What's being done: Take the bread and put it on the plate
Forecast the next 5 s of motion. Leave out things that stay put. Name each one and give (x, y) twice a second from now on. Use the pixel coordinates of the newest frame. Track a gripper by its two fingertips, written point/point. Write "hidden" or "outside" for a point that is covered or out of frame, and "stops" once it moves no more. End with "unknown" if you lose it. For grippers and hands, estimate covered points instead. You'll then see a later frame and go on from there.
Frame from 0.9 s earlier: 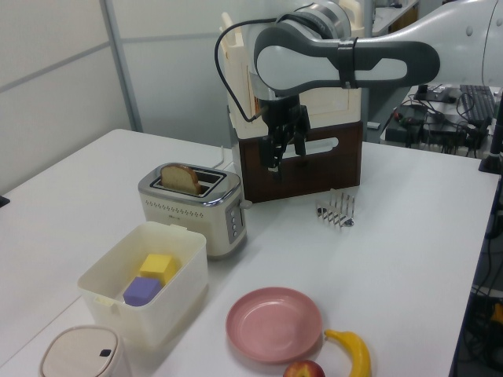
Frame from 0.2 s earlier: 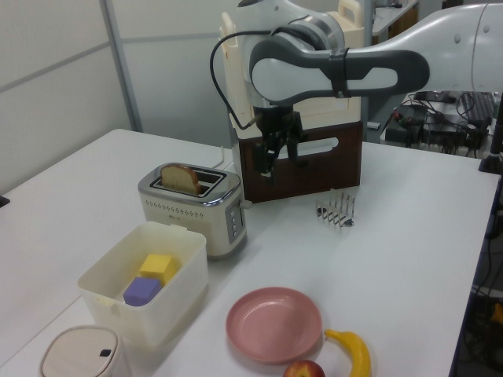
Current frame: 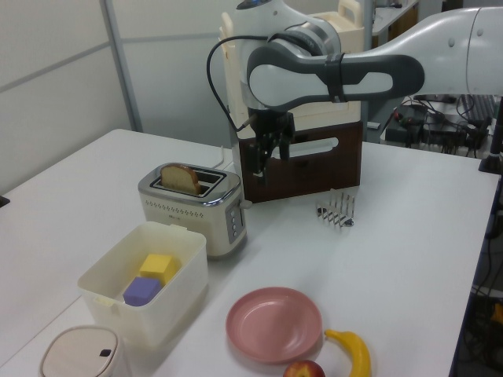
slice of bread: (182, 192) (182, 192) (182, 192) (182, 192) (182, 191) (176, 167) (174, 137) (199, 153) (243, 213) (273, 264) (256, 304)
gripper: (284, 159)/(263, 181) (249, 162)/(228, 184) (229, 157)/(208, 177) (209, 166)/(188, 185) (196, 176)/(192, 179) (189, 155)/(186, 157) (185, 115)/(181, 116) (212, 127)/(208, 129) (247, 184)/(244, 186) (269, 233)/(268, 236) (262, 261)/(259, 275)

